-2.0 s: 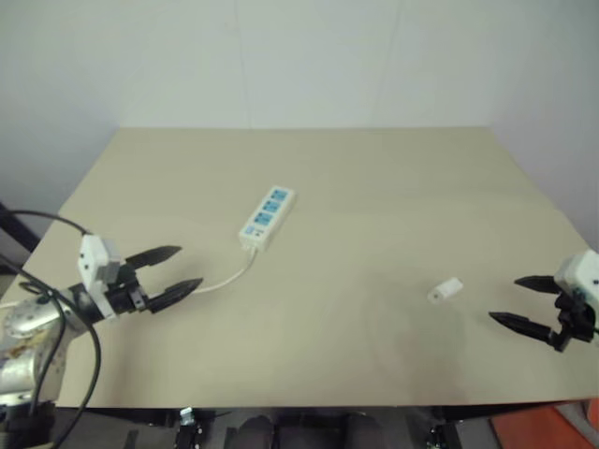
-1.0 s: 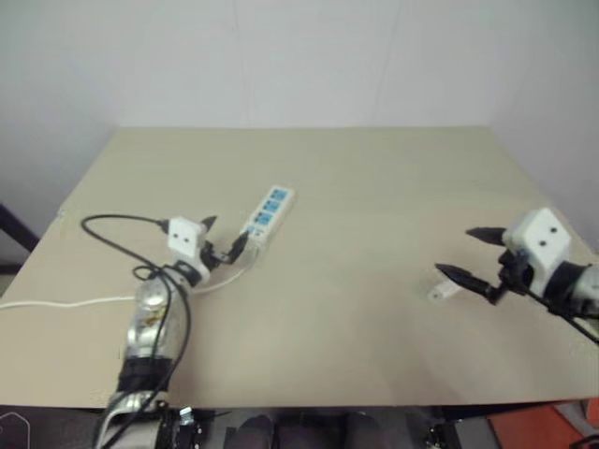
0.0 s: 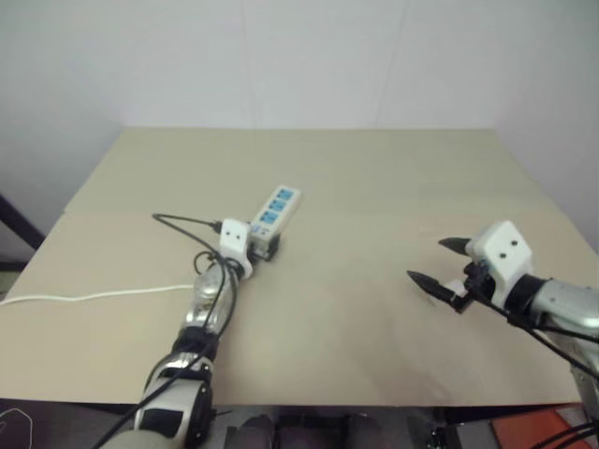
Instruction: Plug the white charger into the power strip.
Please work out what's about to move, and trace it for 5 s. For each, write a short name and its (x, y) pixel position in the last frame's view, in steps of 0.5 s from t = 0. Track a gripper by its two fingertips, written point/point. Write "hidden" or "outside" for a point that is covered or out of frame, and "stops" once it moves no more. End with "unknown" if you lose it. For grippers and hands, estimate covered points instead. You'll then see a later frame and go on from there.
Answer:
white power strip with blue sockets: (273, 216) (274, 216) (312, 263) (342, 307) (339, 312) (339, 311) (339, 310) (339, 309) (339, 309) (333, 311) (333, 311)
white charger: (446, 290) (446, 290) (443, 288) (441, 287) (441, 287) hidden hidden hidden (363, 224) (328, 271) (323, 280)
left gripper: (250, 223)/(280, 234) (252, 224)/(277, 232) (281, 256)/(296, 280) (305, 288)/(312, 322) (303, 294)/(310, 328) (303, 293)/(311, 326) (303, 293)/(311, 327) (303, 293)/(311, 327) (303, 294)/(313, 328) (299, 295)/(305, 329) (299, 295)/(304, 329)
right gripper: (438, 241)/(406, 271) (440, 243)/(409, 272) (448, 254)/(440, 294) (439, 268)/(456, 312) (415, 275)/(441, 310) (413, 280)/(436, 306) (412, 275)/(424, 292) (394, 255)/(402, 273) (356, 211)/(353, 229) (322, 253)/(319, 268) (317, 260)/(314, 279)

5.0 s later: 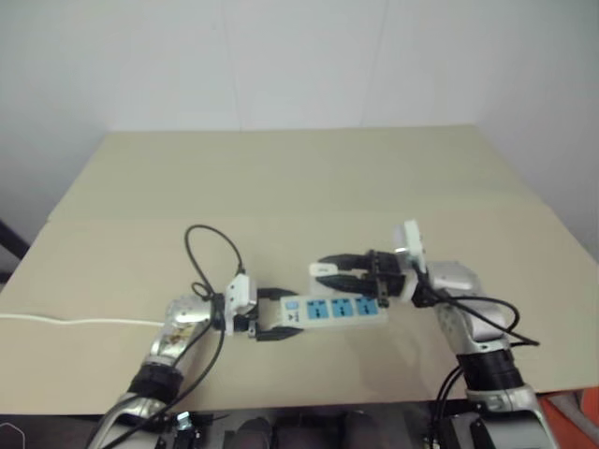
white charger: (323, 280) (318, 290) (317, 293) stops
left gripper: (299, 295)/(304, 329) (299, 295)/(304, 329) (299, 295)/(304, 329) (299, 295)/(304, 329) (298, 295)/(303, 329) (297, 295)/(302, 329) (297, 295)/(302, 329) (299, 293)/(300, 335) (230, 292)/(233, 335) (248, 296)/(248, 338) (247, 303)/(248, 347)
right gripper: (317, 260)/(314, 279) (312, 272)/(311, 289) (310, 276)/(310, 293) (312, 277)/(312, 295) (310, 281)/(310, 299) (309, 281)/(308, 299) (311, 279)/(313, 318) (316, 278)/(316, 318) (407, 284)/(405, 327) (409, 283)/(406, 326) (404, 285)/(402, 329)

